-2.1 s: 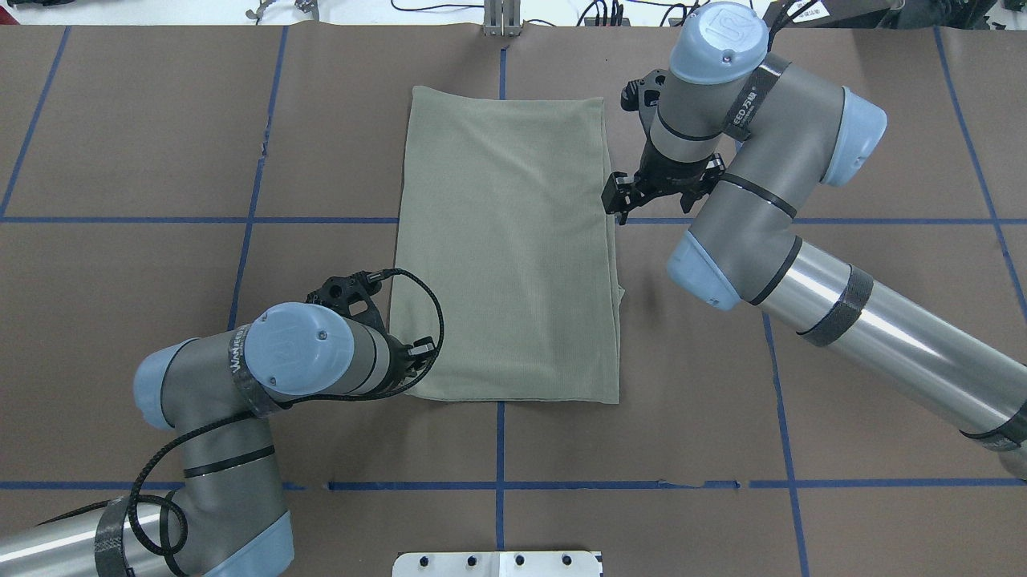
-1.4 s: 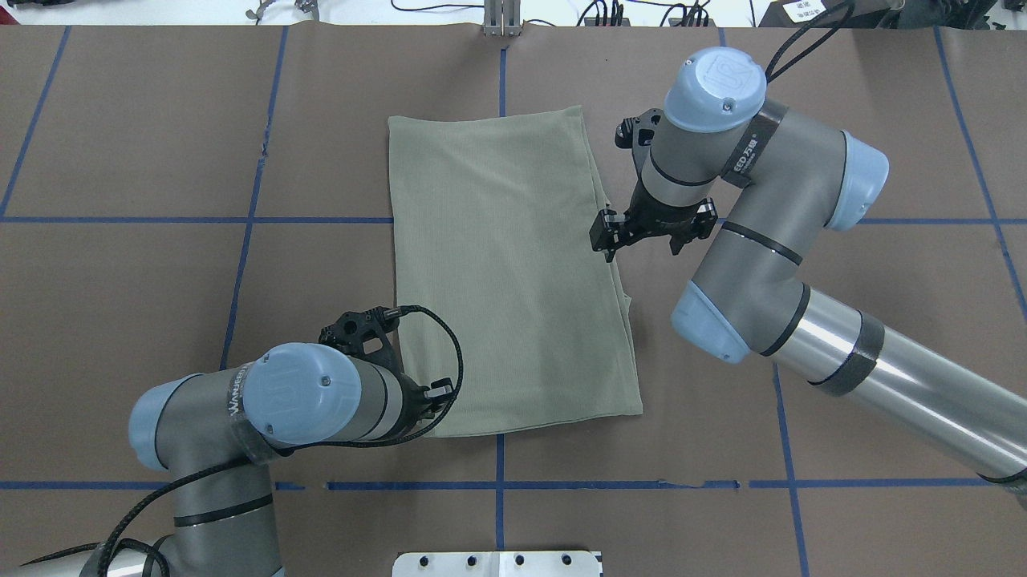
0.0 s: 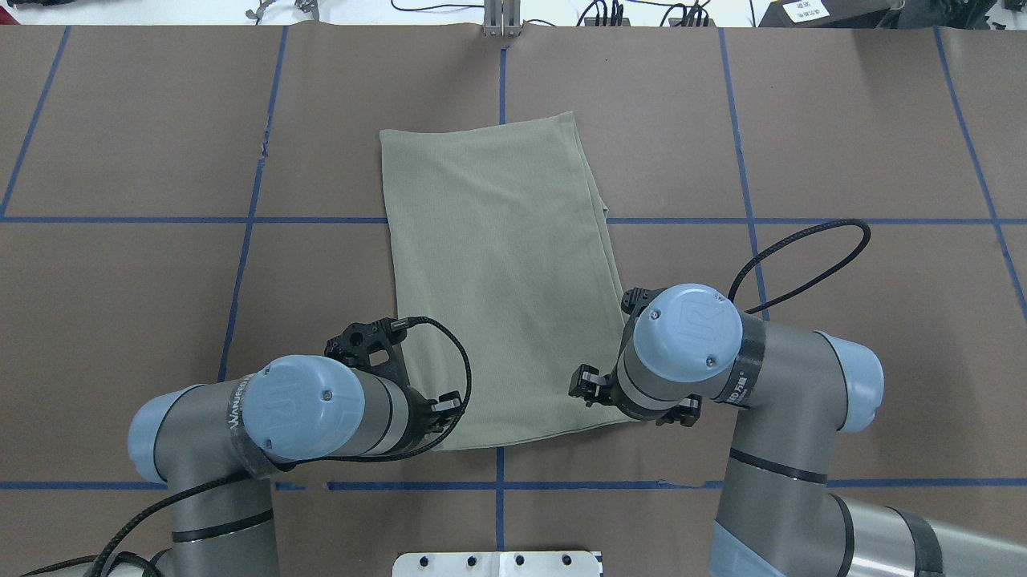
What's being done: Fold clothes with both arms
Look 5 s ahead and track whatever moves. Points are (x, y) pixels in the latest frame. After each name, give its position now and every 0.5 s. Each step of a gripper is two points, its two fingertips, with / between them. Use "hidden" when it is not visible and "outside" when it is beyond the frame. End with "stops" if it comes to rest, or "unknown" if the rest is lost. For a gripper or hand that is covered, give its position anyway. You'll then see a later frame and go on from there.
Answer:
olive green shirt: (507, 285) (507, 285) (507, 285) (507, 287) (506, 297) (502, 315) (499, 334) (499, 364) (496, 331) (495, 318) (495, 304)
robot's left gripper: (436, 423)/(437, 423) (436, 423)/(438, 423) (436, 423)/(438, 423) (436, 425)/(438, 424) (437, 428)/(439, 427) (437, 431)/(439, 430) (432, 469)/(434, 469) (420, 500)/(423, 500) (423, 402)/(425, 402) (417, 310)/(419, 310) (415, 260)/(417, 259)
robot's right gripper: (584, 403)/(646, 423) (576, 401)/(634, 425) (575, 405)/(629, 427) (588, 415)/(612, 424) (593, 419)/(599, 422) (589, 415)/(594, 418) (590, 442)/(595, 444) (588, 467)/(593, 469) (564, 351)/(569, 354) (543, 280)/(548, 283) (537, 252)/(541, 255)

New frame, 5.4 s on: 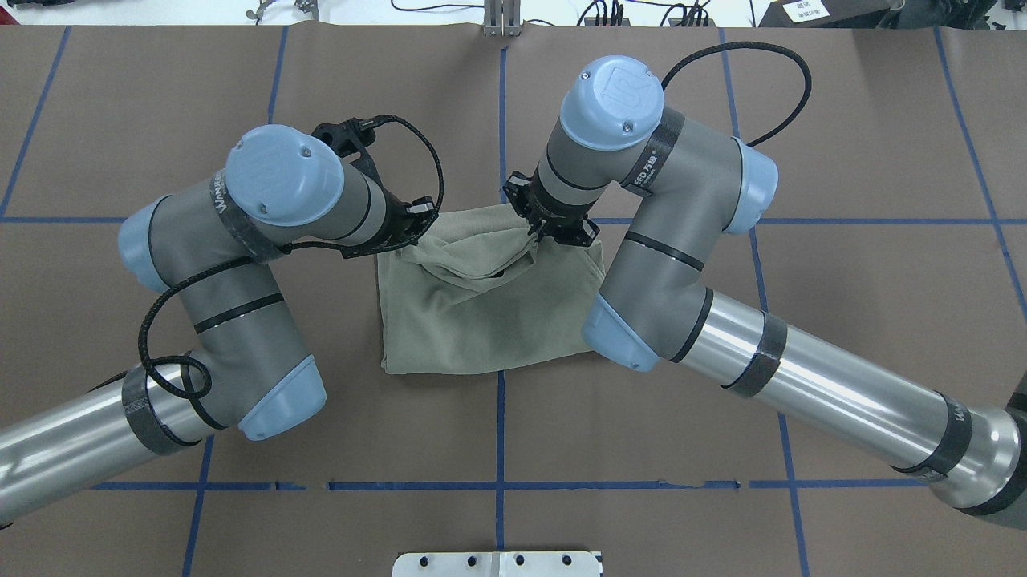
robot's left gripper: (409, 239)/(411, 238) (379, 194)/(405, 184) (324, 162)/(381, 145) (242, 132)/(302, 123) (155, 108)/(218, 105) (122, 96)/(186, 95) (114, 90)/(178, 89) (114, 88)/(178, 86) (111, 82)/(175, 79) (107, 74)/(171, 75) (12, 54)/(79, 65)
robot's right gripper: (534, 233)/(538, 236) (528, 187)/(547, 199) (526, 153)/(572, 184) (497, 188)/(551, 217) (470, 263)/(530, 273) (459, 281)/(519, 284) (445, 253)/(503, 255) (443, 209)/(498, 211) (446, 175)/(502, 179) (510, 119)/(568, 119) (696, 91)/(756, 85)

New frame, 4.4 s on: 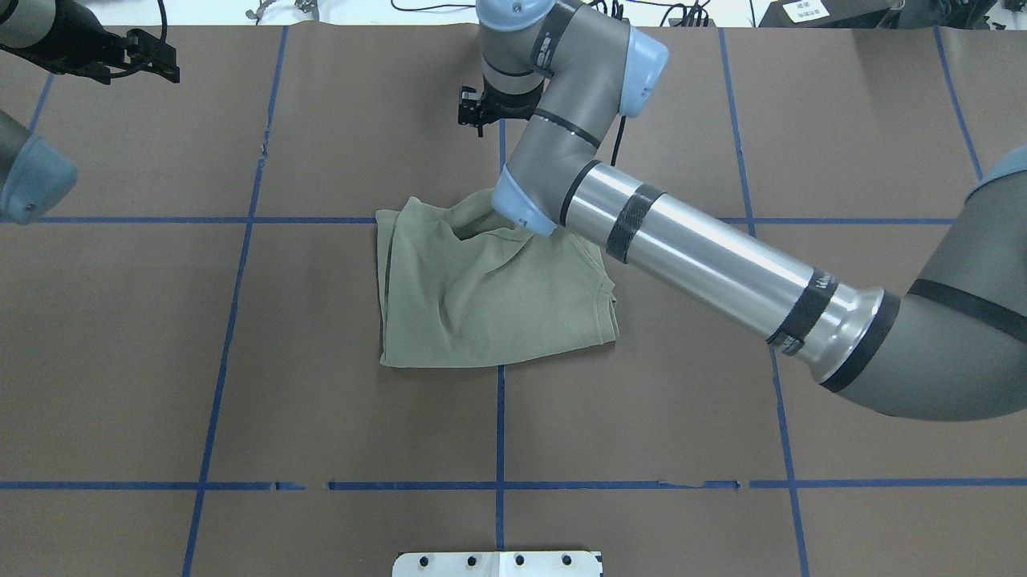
robot's left gripper: (110, 76)/(174, 76) (43, 58)/(109, 66) outside outside outside outside outside stops
robot's right gripper: (485, 132)/(542, 134) (649, 93)/(709, 88) (884, 105)/(945, 89) outside outside outside outside outside outside outside outside

